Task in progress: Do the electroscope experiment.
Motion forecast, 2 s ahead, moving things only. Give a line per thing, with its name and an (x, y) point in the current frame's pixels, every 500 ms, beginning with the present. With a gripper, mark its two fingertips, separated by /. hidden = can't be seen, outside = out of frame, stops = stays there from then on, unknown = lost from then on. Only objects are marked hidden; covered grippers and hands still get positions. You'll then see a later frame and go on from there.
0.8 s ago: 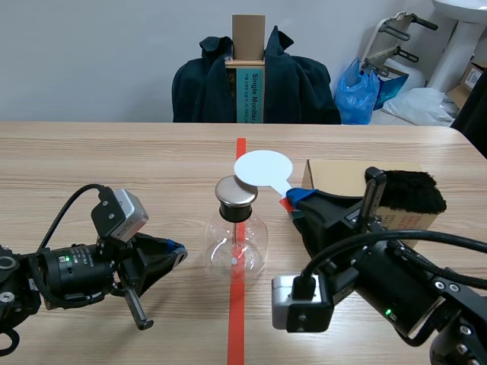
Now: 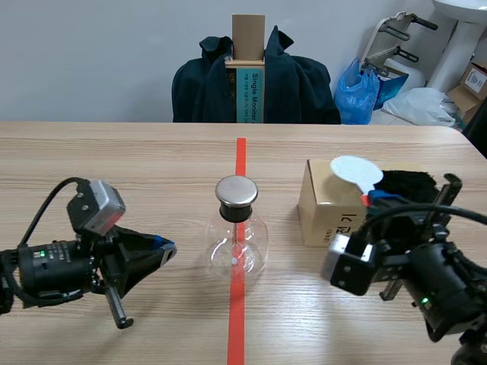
white paddle with red-taped handle: (358, 176) (340, 181) (343, 190) (343, 194) (343, 194)
robot's left gripper: (172, 247)/(172, 247) (122, 256)/(122, 256) (75, 228)/(108, 315) (74, 223)/(108, 309) (74, 222)/(110, 306)
robot's right gripper: (370, 198)/(371, 197) (346, 201)/(346, 200) (350, 220)/(350, 219) (341, 253)/(376, 197) (429, 179)/outside

